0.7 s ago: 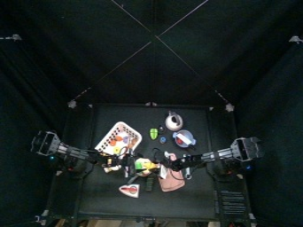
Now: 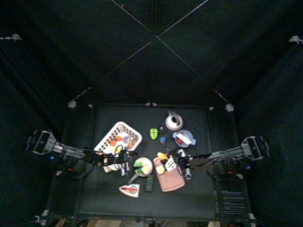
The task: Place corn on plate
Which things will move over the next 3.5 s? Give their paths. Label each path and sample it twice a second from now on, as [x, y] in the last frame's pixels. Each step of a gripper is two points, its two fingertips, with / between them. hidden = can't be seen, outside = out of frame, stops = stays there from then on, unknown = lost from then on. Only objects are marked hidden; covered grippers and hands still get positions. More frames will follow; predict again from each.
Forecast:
yellow toy corn: [163, 156] [166, 164] [170, 171] [171, 177] [169, 180] [168, 180] [166, 180] [162, 180]
robot's right gripper: [160, 162]/[166, 157] [167, 163]/[174, 159] [169, 172]/[176, 170] [166, 180]/[173, 179] [164, 180]/[172, 180] [162, 181]/[171, 181] [161, 181]/[170, 181] [164, 177]/[174, 176]

